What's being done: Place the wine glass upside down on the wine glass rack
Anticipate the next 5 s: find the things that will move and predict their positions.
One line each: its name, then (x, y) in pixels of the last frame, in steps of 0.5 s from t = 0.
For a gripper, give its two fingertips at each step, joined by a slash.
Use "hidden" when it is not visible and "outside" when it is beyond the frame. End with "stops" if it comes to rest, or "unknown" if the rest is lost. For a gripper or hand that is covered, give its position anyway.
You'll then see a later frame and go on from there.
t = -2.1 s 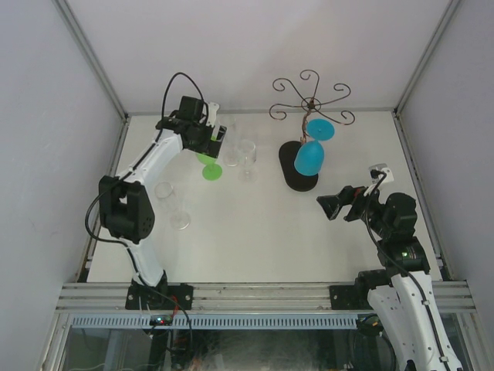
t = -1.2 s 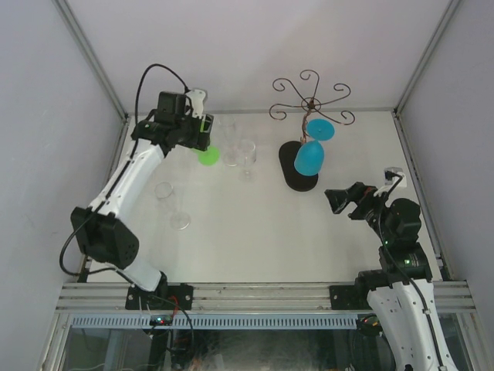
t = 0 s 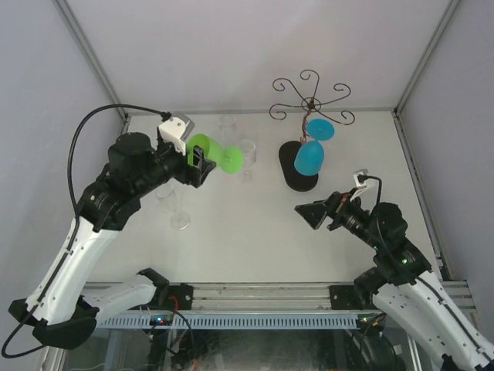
green plastic wine glass: (212, 152) (238, 168) (245, 171) (245, 178) (257, 183) (271, 200) (259, 218) (262, 238) (268, 261) (272, 274) (266, 280)
robot's left gripper: (193, 150)/(214, 163) (221, 162)/(238, 179) (228, 166)/(246, 183) (227, 173)/(244, 190) (215, 173)/(236, 195) (195, 180)/(215, 204) (202, 181)/(222, 207) (219, 180)/(232, 205) (246, 197)/(253, 221) (267, 215)/(268, 232) (261, 230)/(262, 241)
robot's right gripper: (295, 207)/(312, 203) (277, 195)/(290, 193) (273, 185)/(282, 185) (274, 182)/(275, 182) (290, 183)/(290, 183) (305, 188)/(306, 188) (281, 195)/(281, 194) (280, 209)/(280, 209) (282, 227)/(282, 226) (282, 237)/(282, 236) (271, 243)/(271, 242)

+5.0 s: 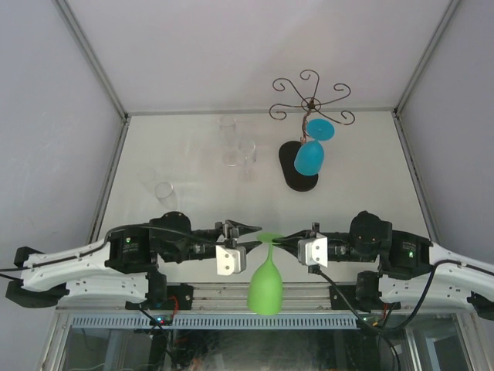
green plastic wine glass: (266, 281) (266, 284) (276, 279) (276, 251) (273, 240) (271, 232) stops
robot's left gripper: (261, 230)/(262, 241) (269, 236)/(269, 241) (266, 238)/(266, 238) (258, 214)/(258, 214) (253, 205)/(253, 205) (248, 198)/(248, 198) (248, 198)/(248, 198) (248, 200)/(248, 200) stops
robot's right gripper: (271, 243)/(271, 243) (272, 245)/(272, 244) (269, 243)/(269, 237) (285, 231)/(293, 207) (286, 220)/(311, 198) (279, 220)/(303, 207) (260, 223)/(276, 209) (254, 219)/(262, 212) (254, 216)/(259, 212) (254, 212)/(255, 212) (254, 212)/(255, 211)

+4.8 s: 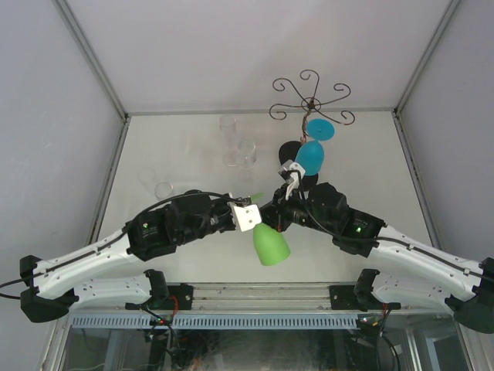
green plastic wine glass: (269, 236) (272, 229) (279, 222) (302, 212) (324, 196) (292, 185) (279, 167) (279, 155) (281, 147) (283, 140) (284, 135)
robot's left gripper: (248, 203)/(248, 203) (249, 198)/(251, 204) (249, 196)/(252, 205) (245, 191)/(250, 201) (230, 170)/(240, 180) (205, 163)/(218, 171) (189, 167)/(203, 174) (175, 178)/(189, 183) (178, 184)/(190, 189) stops
robot's right gripper: (254, 212)/(255, 212) (256, 208)/(257, 208) (272, 196)/(273, 196) (299, 193)/(300, 192) (328, 179)/(329, 179) (288, 172)/(289, 171) (279, 154)/(280, 153) (280, 140)/(281, 140) (282, 131)/(283, 130) (288, 126)/(289, 126) (289, 121)/(290, 121)

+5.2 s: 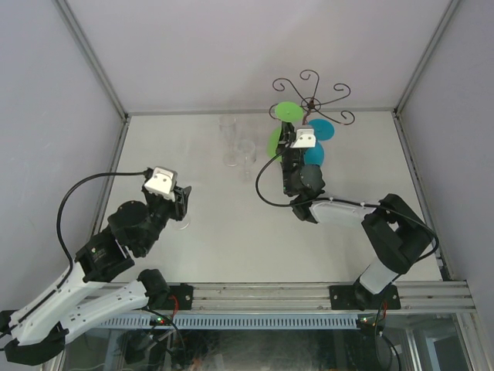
green plastic wine glass: (283, 134) (279, 130) (273, 129) (270, 133) (274, 135) (277, 134) (279, 133) (283, 132) (280, 131) stops
robot's left gripper: (178, 182)/(190, 186) (180, 183)/(192, 187) (180, 183)/(192, 187) (181, 183)/(193, 187) (183, 183)/(194, 187) (183, 183)/(194, 187) (182, 183)/(194, 187) (181, 183)/(193, 187) (178, 180)/(191, 184) (172, 183)/(189, 187) (152, 198)/(182, 199)
robot's right gripper: (287, 120)/(288, 120) (282, 115)/(283, 115) (273, 114)/(274, 114) (269, 119)/(270, 119) (275, 121)/(276, 121) (281, 121)/(283, 120) (274, 124)/(286, 122) (265, 128)/(296, 122) (267, 145)/(298, 136) (277, 177)/(304, 162) (290, 204)/(315, 191)

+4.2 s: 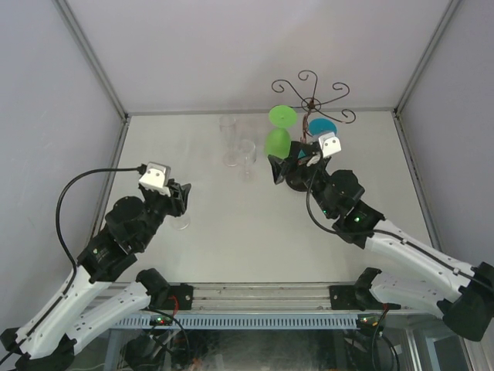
clear champagne flute: (171, 204) (171, 204) (171, 204) (171, 204) (171, 204) (171, 204) (171, 204) (174, 202) (181, 202) (196, 202) (219, 198)
robot's left gripper: (175, 180)/(190, 184) (164, 187)/(185, 190) (149, 205)/(178, 204) (151, 204)/(182, 201) (157, 200)/(186, 194) (154, 194)/(182, 186) (157, 195)/(179, 189) (158, 194)/(176, 189) (162, 195)/(179, 191) (189, 191)/(206, 193) (226, 182)/(243, 191)
robot's right gripper: (269, 156)/(298, 145) (285, 189)/(311, 175) (293, 205)/(319, 194) (292, 214)/(317, 205) (292, 218)/(317, 210) (291, 221)/(316, 213) (291, 220)/(315, 212) (290, 220)/(314, 213) (292, 219)/(316, 212) (293, 217)/(317, 212) (286, 216)/(299, 214)

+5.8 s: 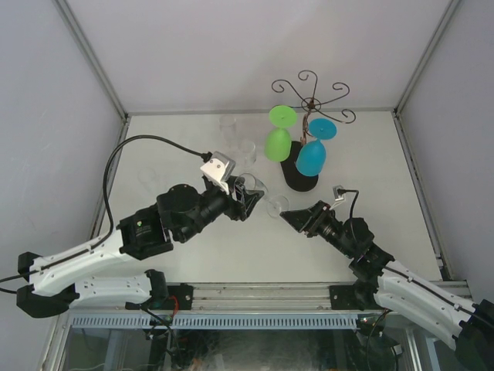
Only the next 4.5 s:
clear champagne flute: (258, 192) (260, 194) (261, 193) (261, 193) (262, 197) (265, 204) (265, 214) (263, 230) (263, 238) (265, 243)
robot's left gripper: (246, 180)/(262, 191) (248, 183)/(263, 194) (247, 184)/(263, 195) (243, 182)/(261, 194) (221, 182)/(239, 195) (193, 186)/(213, 202) (205, 188)/(224, 208) (217, 187)/(232, 209) (233, 190)/(241, 213) (259, 205)/(261, 226)
robot's right gripper: (282, 212)/(287, 214) (283, 210)/(286, 210) (285, 209)/(285, 209) (288, 207)/(288, 208) (297, 209)/(297, 209) (308, 200)/(309, 200) (307, 191)/(308, 191) (292, 205)/(292, 204) (281, 217)/(281, 216) (277, 224)/(277, 223)

